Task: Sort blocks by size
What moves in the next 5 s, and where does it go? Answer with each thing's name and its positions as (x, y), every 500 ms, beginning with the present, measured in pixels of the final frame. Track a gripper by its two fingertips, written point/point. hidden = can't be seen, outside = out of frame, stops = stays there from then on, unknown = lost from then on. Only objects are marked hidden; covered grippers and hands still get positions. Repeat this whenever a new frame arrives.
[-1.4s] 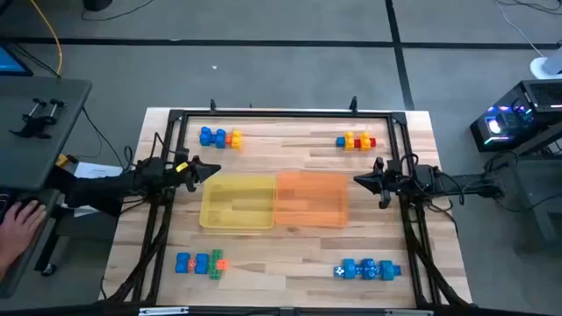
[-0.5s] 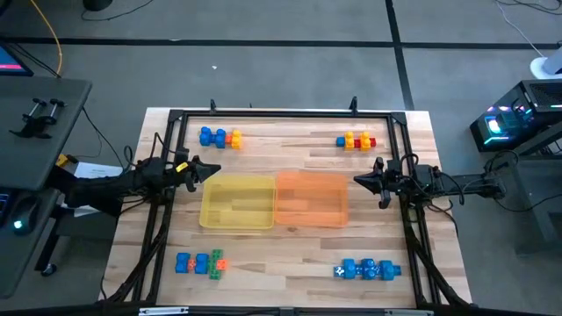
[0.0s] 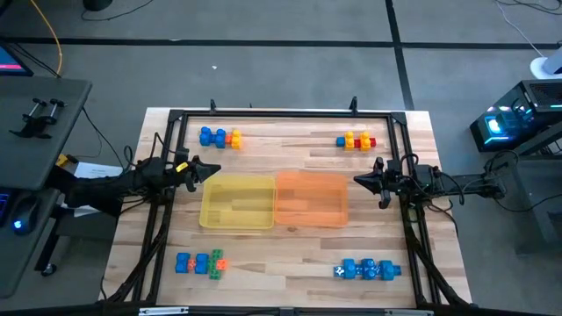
robot's right gripper: (354, 179)/(354, 178) (354, 179)/(354, 178) (354, 179)/(354, 179) (354, 179)/(354, 178) (354, 179)/(354, 179) (354, 179)/(354, 178) (354, 179)/(354, 179) (358, 165)/(358, 165) (380, 123)/(380, 123) (370, 131)/(370, 131) (362, 136)/(373, 137)

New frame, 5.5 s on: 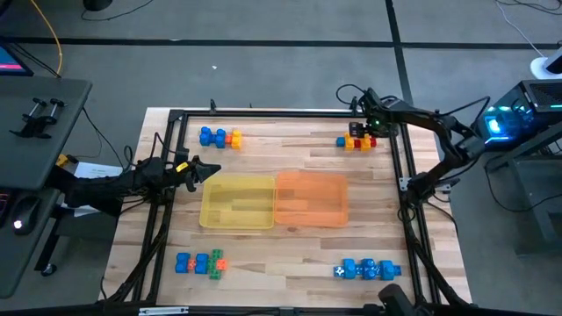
large yellow block: (364, 141) (367, 141) (372, 125) (339, 174) (329, 196) (328, 188) stops
large blue block: (369, 269) (369, 269) (369, 269) (369, 269) (369, 269) (369, 269) (369, 269) (369, 269) (368, 266) (358, 246) (320, 210)
robot's right gripper: (360, 137)/(372, 137) (362, 138)/(370, 138) (367, 118)/(373, 118) (334, 172)/(337, 168) (324, 194)/(329, 187) (363, 236)/(370, 228) (365, 259)/(380, 260) (361, 265)/(375, 265) (364, 261)/(373, 260) (355, 227)/(362, 227) (311, 199)/(318, 196)

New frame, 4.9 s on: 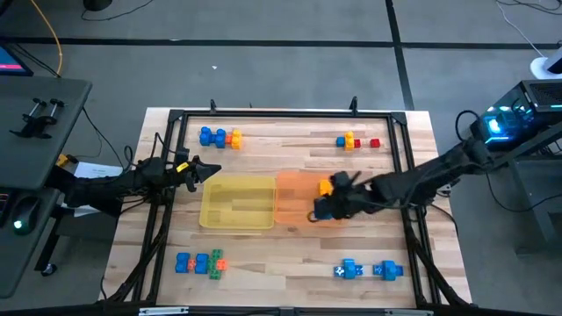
large blue block: (323, 209) (309, 212) stops
large yellow block: (236, 139) (236, 139) (236, 139) (236, 139) (236, 139) (236, 139) (236, 139) (238, 136) (250, 136) (291, 158) (313, 186)
robot's left gripper: (221, 168)/(221, 168) (221, 168)/(221, 168) (221, 168)/(221, 168) (218, 158)/(218, 158) (223, 138)/(225, 142) (226, 120)/(236, 122) (232, 135)/(241, 136) (236, 136)/(243, 138) (246, 123)/(250, 124) (296, 153)/(298, 157) (312, 183)/(313, 187)
robot's right gripper: (316, 201)/(322, 199) (303, 197)/(318, 190) (301, 207)/(313, 198) (298, 204)/(311, 197) (295, 168)/(309, 166) (299, 135)/(310, 133) (298, 123)/(307, 124) (298, 123)/(307, 123) (296, 122)/(303, 121) (308, 104)/(306, 100) (326, 94)/(323, 86)

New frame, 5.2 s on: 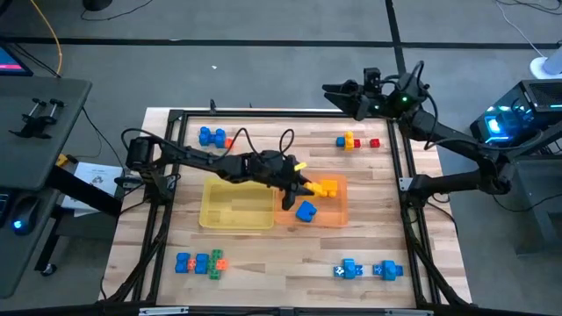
large yellow block: (315, 189) (307, 188) (299, 191) (299, 191) (299, 191) (299, 191) (299, 191) (295, 192) stops
large blue block: (220, 139) (220, 139) (220, 139) (220, 139) (227, 142) (260, 158) (293, 175) (310, 190) (321, 201) stops
small orange-red block: (229, 143) (229, 143) (229, 143) (231, 143) (239, 144) (240, 144) (241, 144) hidden hidden hidden hidden
robot's left gripper: (313, 186)/(313, 190) (308, 166)/(311, 179) (227, 131)/(239, 135) (213, 137)/(225, 139) (216, 141)/(225, 143) (233, 133)/(236, 134) (289, 172)/(290, 176) (300, 167)/(302, 181) (273, 134)/(278, 144) (267, 137)/(271, 146) (266, 137)/(271, 145)
robot's right gripper: (325, 93)/(323, 87) (324, 94)/(323, 87) (324, 92)/(324, 85) (322, 95)/(323, 88) (321, 96)/(322, 90) (321, 97)/(322, 90) (321, 96)/(322, 90) (321, 100)/(321, 94) (345, 135)/(363, 134) (340, 138)/(356, 137) (344, 136)/(355, 135)

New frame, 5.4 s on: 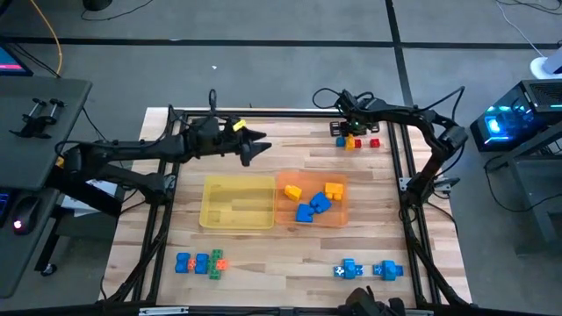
large yellow block: (350, 140) (335, 161) (321, 183) (308, 187) stops
large light blue block: (349, 269) (349, 269) (349, 269) (349, 269) (349, 269) (349, 269) (349, 269) (349, 269) (343, 251) (336, 228) (321, 205)
robot's left gripper: (266, 134)/(271, 143) (238, 97)/(243, 108) (239, 102)/(245, 112) stops
robot's right gripper: (346, 134)/(351, 134) (338, 113)/(343, 112) (315, 178)/(318, 174) (313, 184)/(320, 177) (331, 206)/(337, 197) (347, 245)/(359, 241) (348, 262)/(362, 263) (343, 269)/(357, 269) (346, 271)/(353, 271) (352, 256)/(358, 255) (324, 205)/(333, 202)

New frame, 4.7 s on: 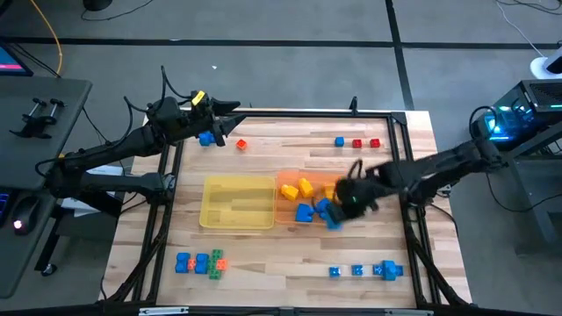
large light blue block: (333, 219) (317, 204) stops
large blue block: (202, 263) (202, 263) (202, 263) (202, 263) (202, 263) (202, 265) (203, 268) (202, 267) (209, 232) (251, 179) (295, 173)
robot's left gripper: (240, 103)/(246, 114) (241, 104)/(246, 114) (231, 193)/(235, 200) (193, 257)/(208, 258) (194, 254)/(210, 255) (197, 259)/(207, 259) (197, 261)/(206, 261) (198, 263)/(207, 263) (197, 236)/(201, 237) (247, 157)/(250, 159) (300, 183)/(301, 186)
robot's right gripper: (335, 222)/(340, 221) (321, 202)/(333, 198) (318, 175)/(329, 172) (321, 153)/(331, 150) (322, 149)/(332, 146) (322, 149)/(332, 146) (322, 149)/(332, 146) (322, 149)/(332, 146) (321, 149)/(331, 146) (300, 126)/(303, 127) (301, 122)/(301, 121)

